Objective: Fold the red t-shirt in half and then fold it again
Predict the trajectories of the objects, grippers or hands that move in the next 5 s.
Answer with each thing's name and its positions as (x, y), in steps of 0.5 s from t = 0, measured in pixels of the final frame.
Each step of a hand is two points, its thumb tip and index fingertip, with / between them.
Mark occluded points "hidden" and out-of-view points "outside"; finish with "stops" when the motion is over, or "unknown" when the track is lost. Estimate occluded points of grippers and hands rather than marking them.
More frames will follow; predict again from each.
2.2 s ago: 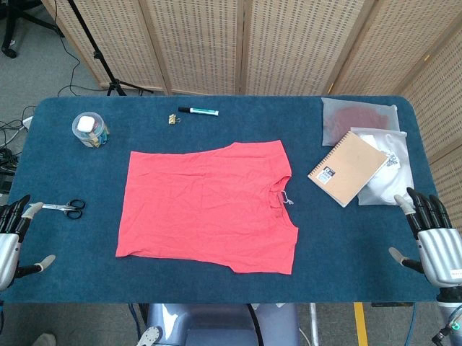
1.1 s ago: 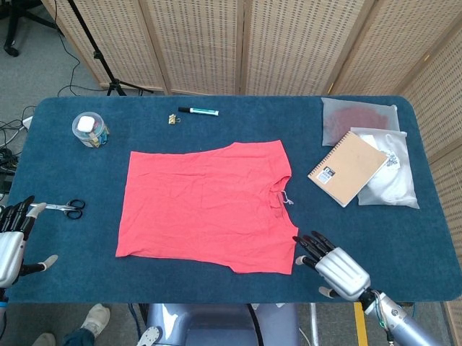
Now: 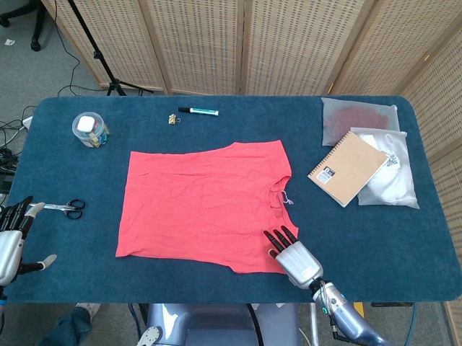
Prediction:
left robot hand: (56, 255)/(44, 203) (56, 255)/(43, 203) (56, 255)/(44, 203) (68, 257)/(59, 205) (98, 267)/(99, 223) (116, 268)/(122, 232) (123, 263)/(129, 234) (126, 258)/(132, 236) (128, 254)/(133, 241) (127, 252)/(131, 245) (126, 249)/(128, 247)
right robot hand: (287, 274)/(270, 253) (283, 270)/(269, 253) (277, 262)/(269, 253) stops

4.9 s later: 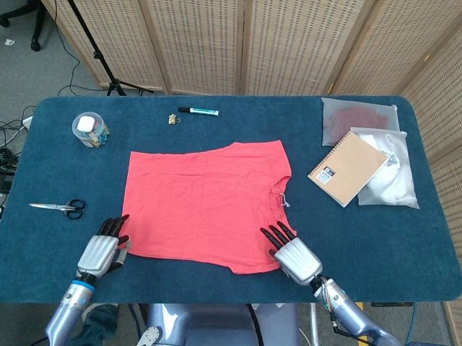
red t-shirt: (209, 207) (209, 211) (208, 218) (209, 236) (209, 225) (208, 208) (208, 205) (208, 204) stops
left robot hand: (126, 249)/(128, 247) (124, 253)/(127, 251) (121, 259)/(123, 257) (119, 278)/(123, 276) (116, 258)/(120, 255) (120, 228)/(123, 226) (128, 204)/(131, 203) (132, 192)/(135, 191) (130, 188)/(133, 186) (130, 188)/(132, 185) (129, 187)/(131, 173)
right robot hand: (277, 260)/(271, 254) (275, 267)/(269, 261) (272, 276)/(266, 272) (275, 297)/(270, 293) (287, 265)/(280, 258) (290, 225)/(283, 216) (282, 193)/(277, 183) (273, 181)/(268, 170) (276, 174)/(272, 163) (278, 176)/(270, 151) (284, 180)/(271, 138)

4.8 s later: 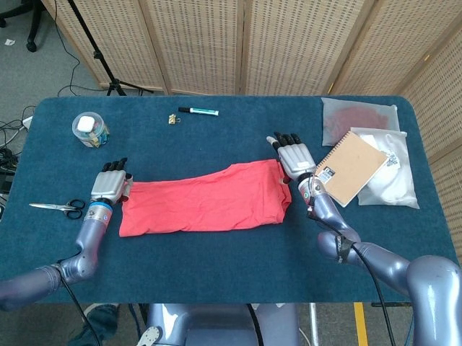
left robot hand: (129, 187)/(131, 183) (129, 187)/(131, 159) (122, 199)/(125, 167) (117, 206)/(119, 173) (125, 198)/(127, 169) (131, 194)/(134, 171) (134, 194)/(136, 178) (133, 194)/(135, 181) (133, 192)/(134, 182) (132, 191)/(132, 185) (120, 188)/(121, 182)
right robot hand: (281, 179)/(268, 138) (288, 182)/(276, 138) (310, 197)/(297, 149) (356, 224)/(353, 174) (365, 232)/(365, 182) (368, 235)/(369, 185) stops

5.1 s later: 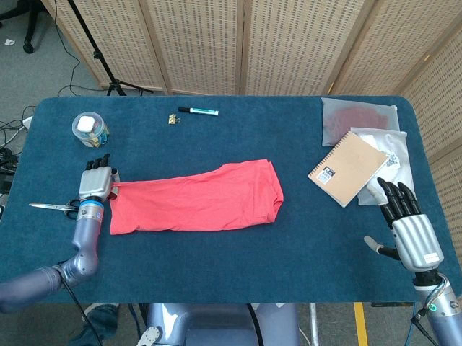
red t-shirt: (200, 200) (167, 202) (118, 207) (121, 205) (135, 203) (148, 200) (152, 200) stops
left robot hand: (117, 187)/(118, 182) (79, 196)/(80, 190) (27, 204)/(28, 197) (42, 190)/(44, 183) (91, 163)/(94, 157) (135, 164)/(138, 158) (154, 166)/(157, 160) (166, 170)/(171, 149) (148, 176)/(156, 135) (127, 189)/(137, 157) (129, 190)/(137, 169)

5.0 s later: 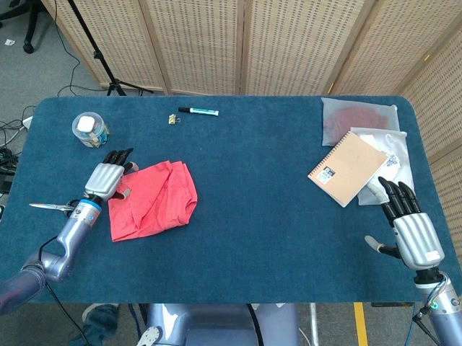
left robot hand: (129, 190)/(137, 169) (132, 187)/(138, 177) (131, 183)/(134, 180) (138, 182)/(142, 178) (153, 188)/(158, 185) (169, 203)/(175, 200) (173, 205)/(197, 180) (156, 194)/(175, 158) (159, 196)/(179, 161) (173, 197)/(197, 165) (181, 201)/(206, 169)

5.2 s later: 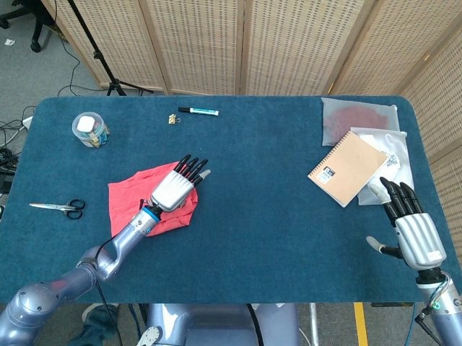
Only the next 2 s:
left robot hand: (184, 203)/(210, 171) (185, 208)/(212, 178) (182, 203)/(205, 170) (167, 194)/(179, 153) (136, 201)/(134, 152)

